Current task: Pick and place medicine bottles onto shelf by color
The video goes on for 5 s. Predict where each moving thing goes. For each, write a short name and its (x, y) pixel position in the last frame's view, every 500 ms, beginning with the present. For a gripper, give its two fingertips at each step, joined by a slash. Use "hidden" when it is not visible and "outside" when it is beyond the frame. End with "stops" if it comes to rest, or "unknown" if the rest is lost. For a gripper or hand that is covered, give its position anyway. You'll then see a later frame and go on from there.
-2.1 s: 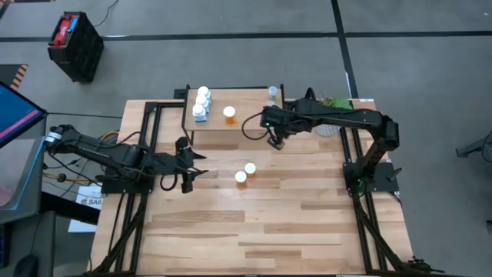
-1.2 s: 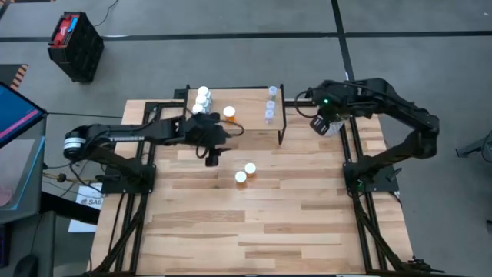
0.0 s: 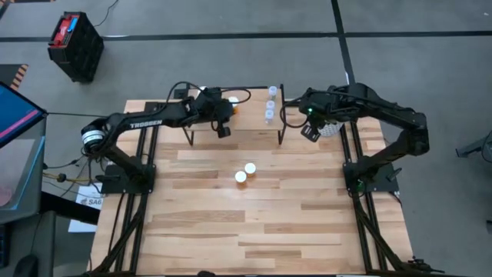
robot's left gripper: (234, 110)/(234, 112) (239, 101)/(239, 103) (238, 118)/(238, 119) (235, 144)/(234, 155) (234, 159)/(237, 175) (240, 164)/(243, 180) (241, 167)/(243, 183) (241, 169)/(242, 184) (239, 173)/(239, 181) (240, 137)/(241, 146) (231, 104)/(233, 113)
robot's right gripper: (312, 117)/(315, 113) (312, 117)/(315, 113) (313, 118)/(315, 113) (312, 123)/(314, 118) (320, 121)/(323, 116) stops

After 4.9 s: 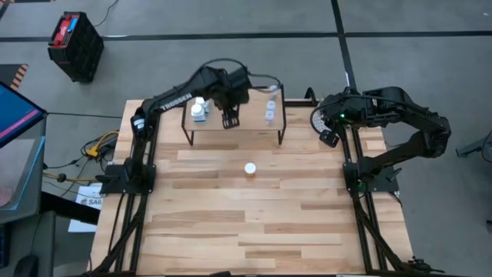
robot's left gripper: (232, 106)/(234, 116) (232, 105)/(234, 113) (233, 102)/(235, 112) (232, 98)/(236, 110) (240, 118)/(242, 130) (251, 157)/(246, 170) (255, 160)/(251, 172) (255, 160)/(249, 173) (253, 159)/(248, 173) (254, 162)/(249, 176) (255, 164)/(250, 175)

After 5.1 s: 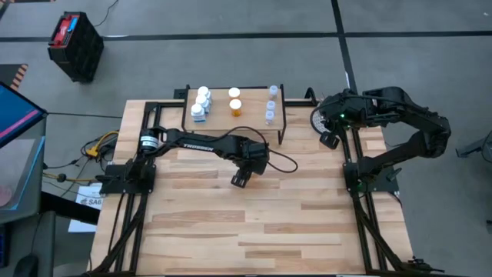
orange pill bottle with white cap: hidden hidden (240, 155) (239, 141) (237, 126) (237, 119) stops
robot's left gripper: (255, 165)/(250, 174) (249, 163)/(245, 171) (245, 148)/(240, 157) (237, 118)/(235, 127) (237, 112)/(235, 121) (237, 110)/(236, 119) (239, 110)/(237, 119) (239, 109)/(237, 121) (239, 107)/(237, 119) (239, 110)/(238, 122) (230, 113)/(231, 126)

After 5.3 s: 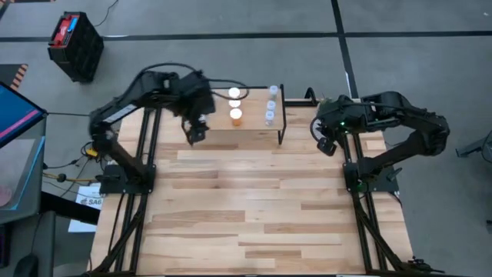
robot's left gripper: (208, 114)/(209, 128) (191, 133)/(192, 146) (193, 140)/(196, 151) (195, 144)/(199, 154) (195, 146)/(199, 156) (197, 144)/(200, 154) (196, 145)/(200, 155) (196, 144)/(199, 155) (196, 143)/(199, 154) (180, 115)/(189, 123) (178, 105)/(184, 110)
robot's right gripper: (317, 130)/(319, 125) (301, 133)/(303, 128) (277, 122)/(279, 117) (282, 92)/(284, 89) (281, 83)/(283, 81) (276, 86)/(277, 83) (273, 90)/(275, 87) (278, 86)/(279, 83) (283, 84)/(285, 82) (278, 109)/(279, 106) (275, 116)/(276, 112)

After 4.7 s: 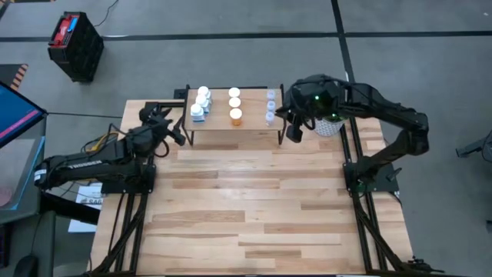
robot's left gripper: (173, 109)/(183, 115) (182, 107)/(184, 109) (190, 111)/(191, 112) (194, 112)/(195, 112) (188, 108)/(188, 109) (188, 133)/(188, 133) (192, 140)/(192, 140) (198, 150)/(198, 150) (199, 158)/(199, 158) stops
robot's right gripper: (275, 115)/(276, 111) (275, 116)/(276, 113) (276, 117)/(277, 114) (277, 118)/(278, 115) (278, 120)/(279, 117) (277, 130)/(277, 126) stops

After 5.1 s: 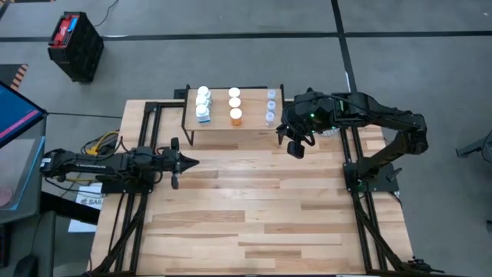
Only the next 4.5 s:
robot's right gripper: (276, 133)/(277, 129) (276, 133)/(277, 129) (278, 136)/(278, 132) (293, 157)/(293, 154) (300, 167)/(299, 163) (299, 166)/(299, 163) (303, 166)/(303, 163) stops

